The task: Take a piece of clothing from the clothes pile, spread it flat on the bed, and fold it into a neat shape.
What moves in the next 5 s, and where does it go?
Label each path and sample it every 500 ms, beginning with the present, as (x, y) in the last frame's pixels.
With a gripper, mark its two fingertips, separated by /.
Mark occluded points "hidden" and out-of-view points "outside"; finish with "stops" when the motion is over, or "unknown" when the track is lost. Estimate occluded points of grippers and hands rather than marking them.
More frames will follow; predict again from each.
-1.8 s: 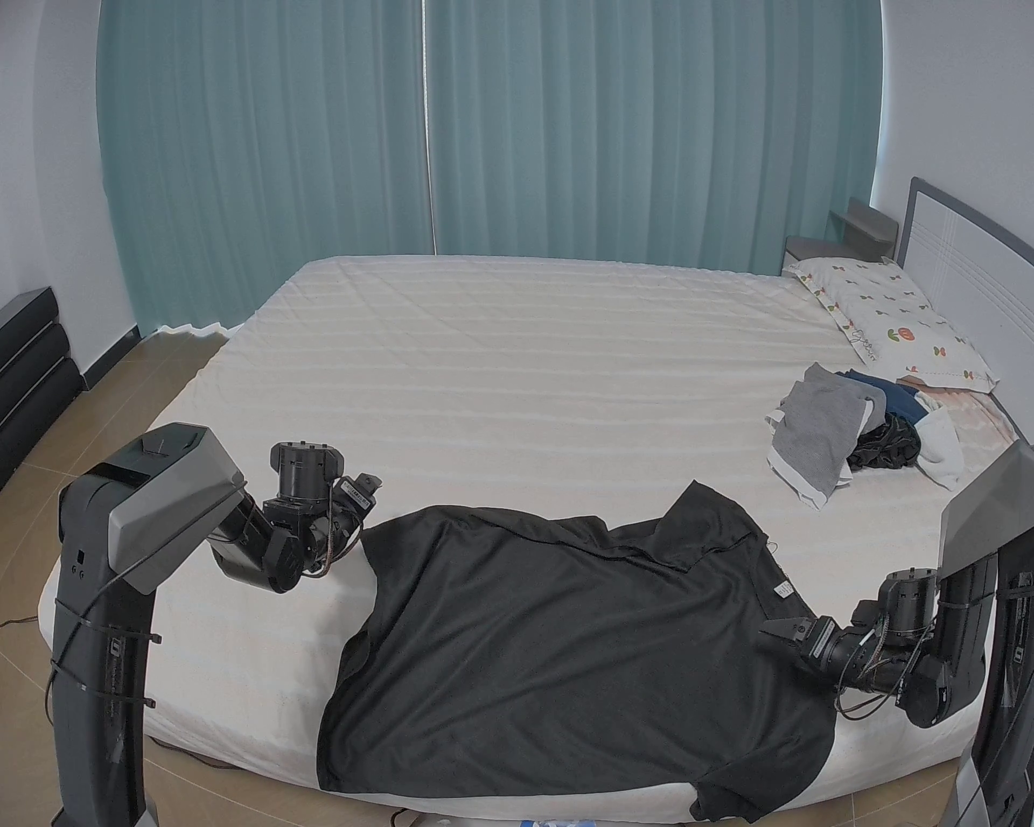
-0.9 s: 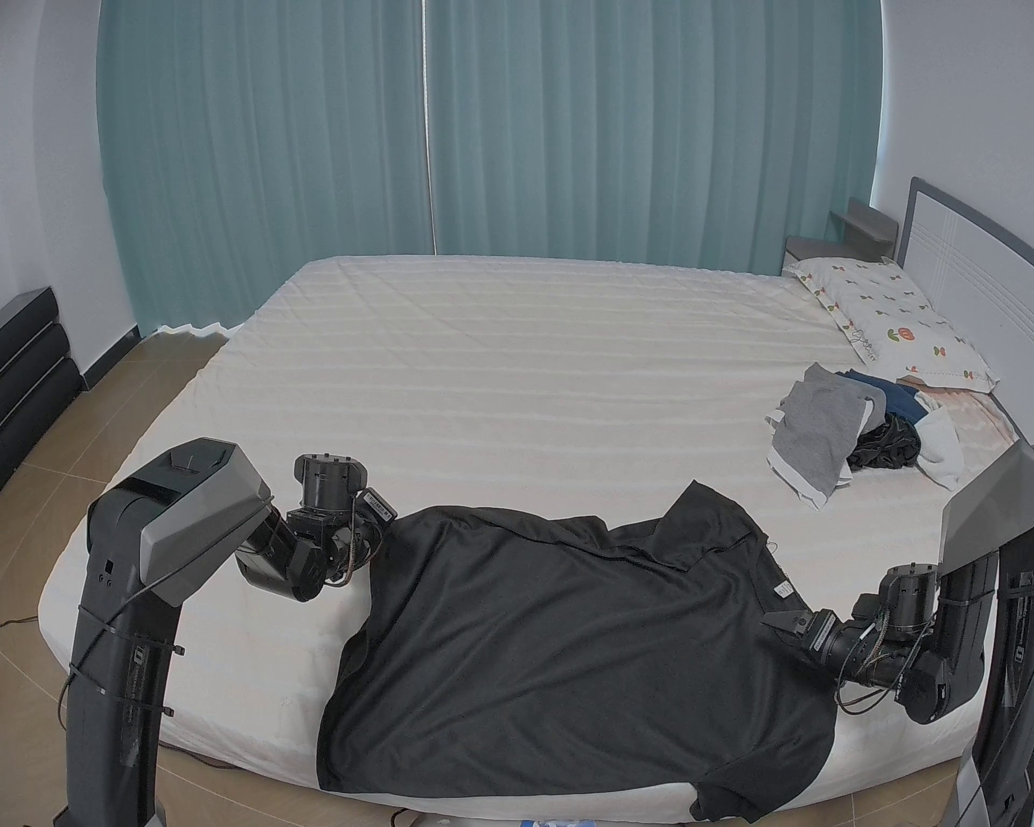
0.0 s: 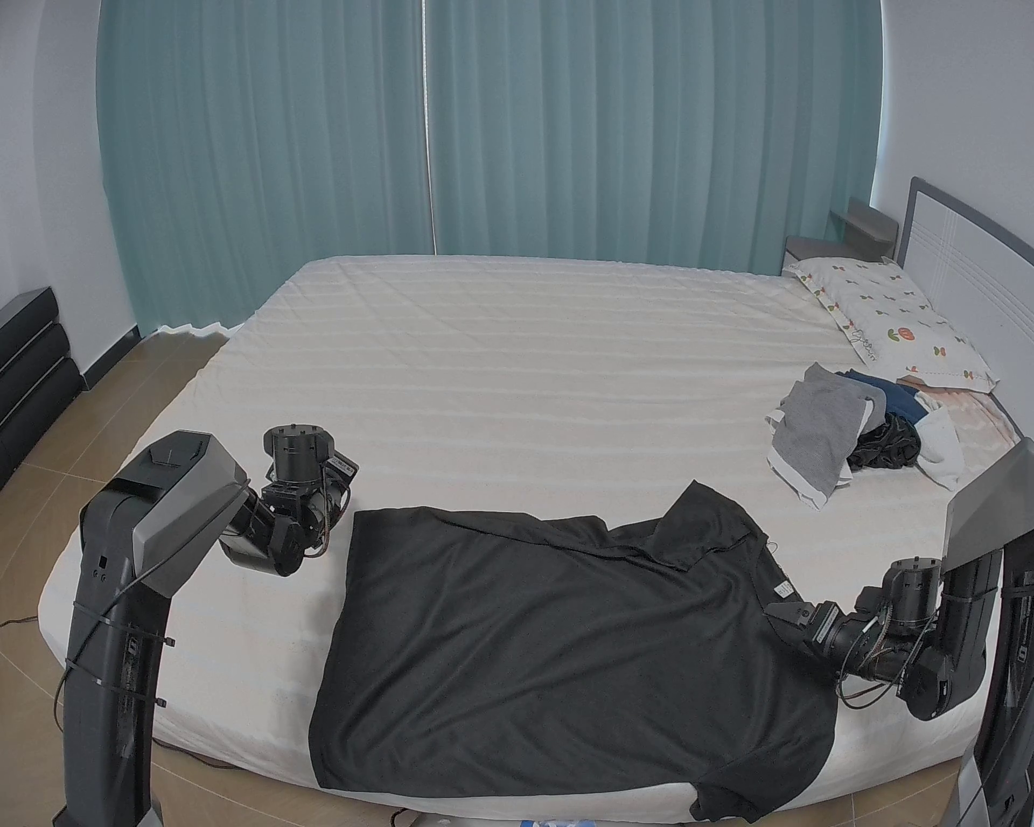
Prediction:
robot's left gripper: (337, 474)/(339, 471) (325, 501)/(327, 498) (313, 525)/(314, 521) (322, 552)/(323, 548) (323, 558)/(324, 554) stops
robot's right gripper: (771, 605)/(803, 642) (758, 568)/(790, 607) (723, 487)/(765, 527) (719, 499)/(756, 541) (711, 507)/(749, 549) (720, 527)/(722, 529) (714, 451)/(716, 453) (710, 393)/(712, 396) (692, 403)/(730, 439) (714, 460)/(754, 490) (710, 480)/(745, 505)

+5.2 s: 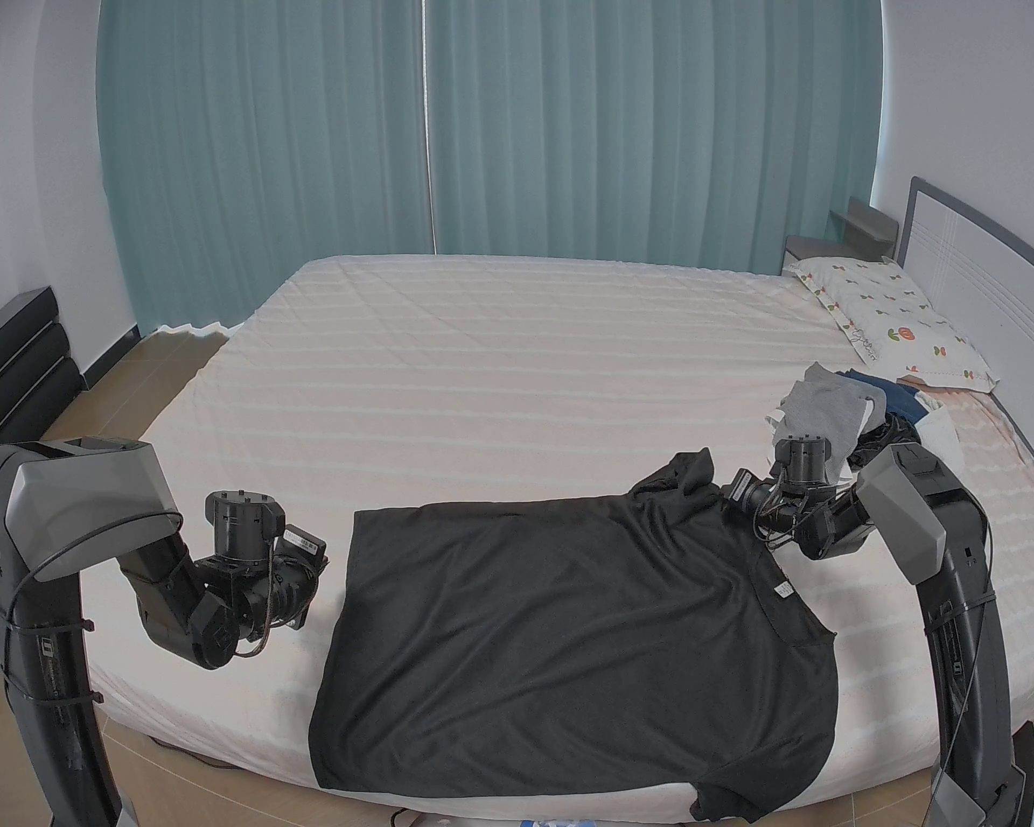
black T-shirt: (582, 646) (582, 646) (582, 646) (585, 645) (589, 645) (591, 644) (591, 644) (591, 644) (591, 642) (590, 629) (590, 620)
robot's left gripper: (325, 562)/(326, 558) (325, 563)/(326, 560) (325, 564)/(326, 560) (325, 564)/(327, 560) (326, 562)/(327, 558) (330, 514)/(332, 510) (355, 502)/(371, 476) (368, 528)/(407, 480) (386, 504)/(388, 502) (355, 451)/(356, 448) (356, 472)/(358, 470)
robot's right gripper: (730, 485)/(737, 490) (767, 468)/(769, 471) (718, 473)/(753, 506) (731, 500)/(734, 502) (758, 477)/(760, 480) (779, 476)/(781, 479) (778, 488)/(780, 490) (763, 497)/(765, 499) (768, 488)/(770, 491) (782, 452)/(784, 454) (777, 452)/(779, 454)

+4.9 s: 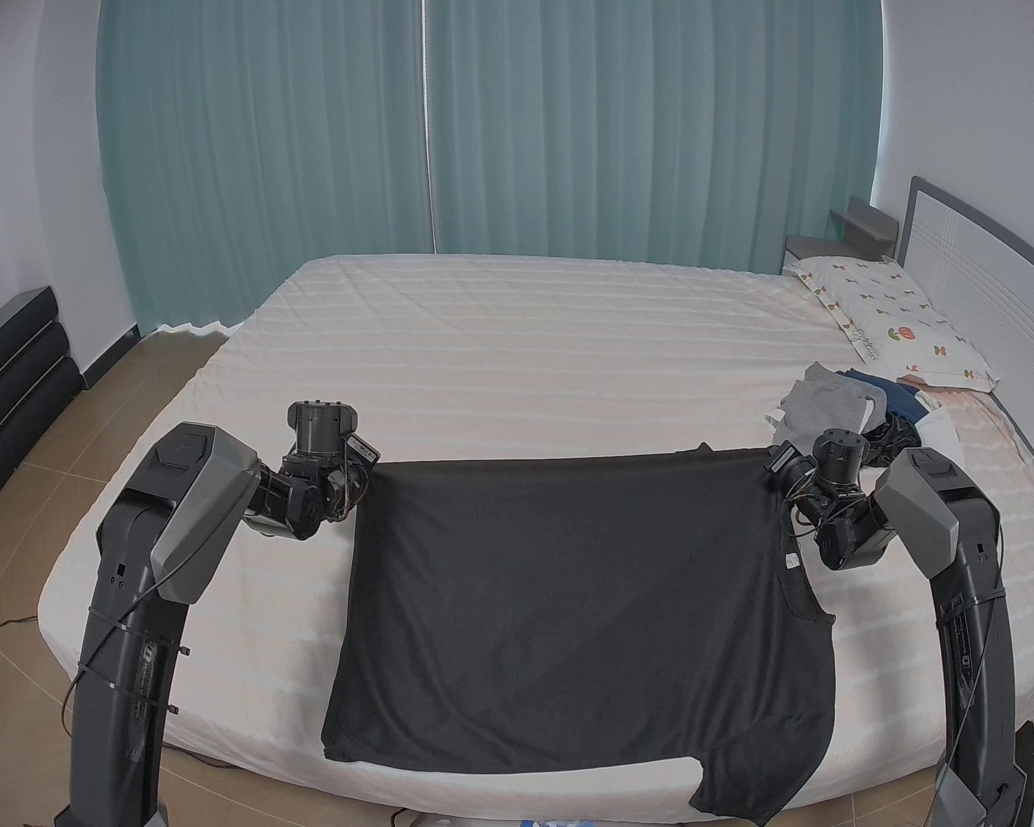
black T-shirt: (590, 619) (590, 624) (590, 627) (589, 622) (588, 618) (578, 609) (565, 600) (554, 598) stops
robot's left gripper: (355, 466)/(357, 463) (358, 491)/(364, 483) (335, 511)/(370, 463) (314, 553)/(352, 498) (313, 638)/(350, 575) (327, 664)/(364, 603) (332, 663)/(368, 601) (311, 671)/(355, 618) (273, 701)/(323, 663) (275, 715)/(327, 680) (275, 710)/(326, 681)
robot's right gripper: (780, 447)/(782, 449) (759, 454)/(788, 480) (767, 454)/(802, 487) (796, 496)/(830, 532) (819, 559)/(849, 599) (830, 591)/(854, 634) (828, 595)/(852, 638) (819, 606)/(845, 647) (815, 615)/(842, 654) (795, 638)/(828, 671) (781, 647)/(816, 678)

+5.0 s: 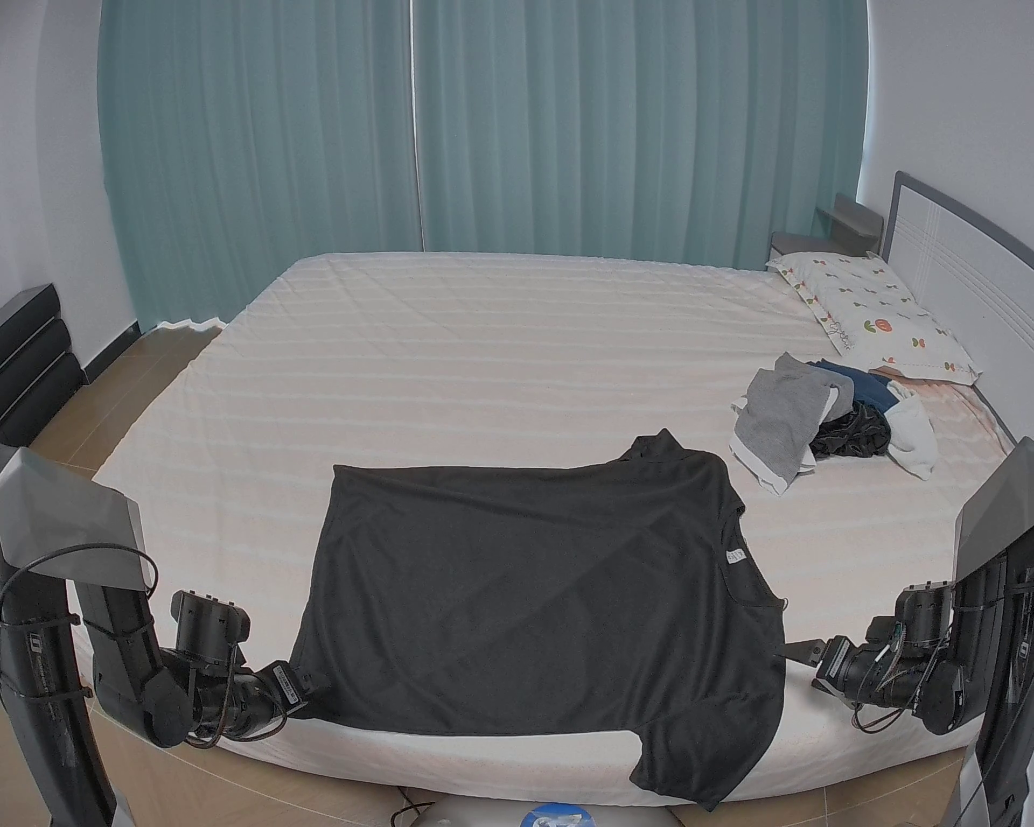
robot's left gripper: (275, 710)/(326, 681) (285, 706)/(289, 704) (283, 709)/(287, 707) (283, 710)/(286, 708) (281, 715)/(285, 713) (276, 719)/(288, 714) (265, 725)/(323, 698) (267, 693)/(323, 677) (285, 711)/(344, 700) (300, 710)/(313, 707) (295, 706)/(299, 705)
robot's right gripper: (781, 647)/(816, 678) (763, 673)/(805, 694) (748, 684)/(791, 701) (777, 696)/(780, 697) (794, 714)/(796, 715) (792, 709)/(801, 710) (775, 681)/(820, 696) (775, 676)/(819, 692) (773, 676)/(817, 692) stops

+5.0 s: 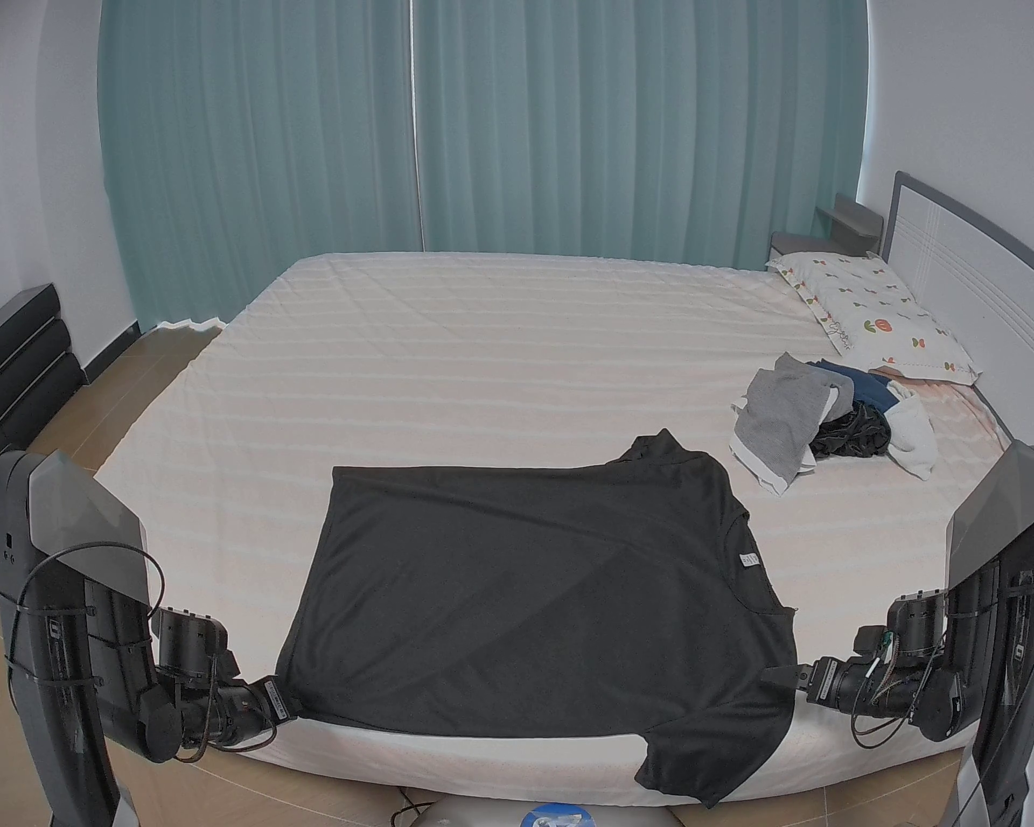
robot's left gripper: (295, 706)/(299, 705) (294, 690)/(298, 688) (293, 677)/(296, 675) (294, 674)/(297, 671) (294, 674)/(297, 671) (294, 673)/(297, 671) (294, 674)/(297, 671) (294, 674)/(297, 671) (285, 674)/(288, 672) (270, 702)/(274, 701) (256, 722)/(260, 721)
robot's right gripper: (768, 673)/(812, 688) (763, 679)/(791, 687) (769, 622)/(772, 623) (754, 600)/(797, 617) (758, 659)/(801, 671) (735, 684)/(780, 693) (742, 683)/(771, 689) (779, 691)/(781, 692) (791, 721)/(793, 722) (797, 740)/(800, 740) (800, 747)/(802, 747)

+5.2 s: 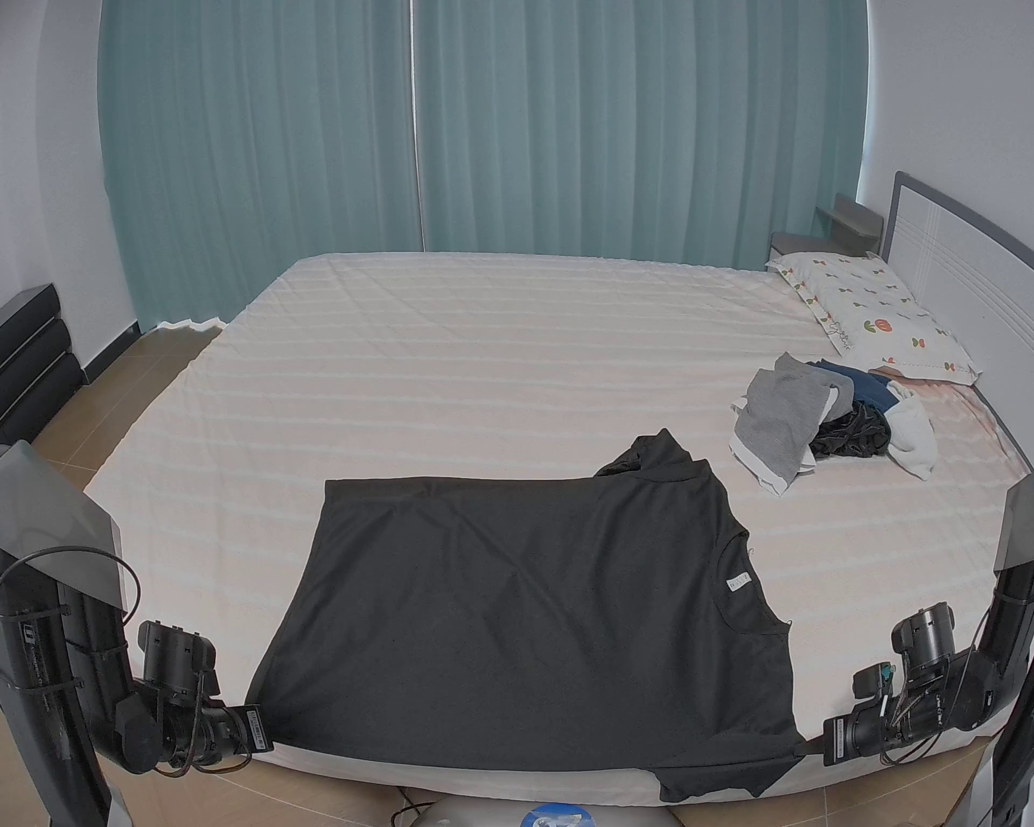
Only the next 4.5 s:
black T-shirt: (541, 623) (541, 623) (541, 622) (541, 612) (540, 599) (540, 586) stops
robot's left gripper: (254, 728)/(259, 728) (253, 750)/(258, 750) (248, 728)/(253, 728) (246, 658)/(250, 656) (253, 631)/(256, 628) (254, 646)/(257, 643) (244, 628)/(247, 624) (258, 607)/(261, 603) (277, 599)/(280, 595) (280, 601)/(282, 597)
robot's right gripper: (800, 748)/(803, 747) (804, 758)/(807, 758) (809, 732)/(811, 731) (809, 655)/(811, 655) (801, 620)/(803, 620) (811, 613)/(813, 614) (814, 614)/(816, 615) (792, 599)/(795, 599) (764, 588)/(766, 589) (766, 562)/(768, 563)

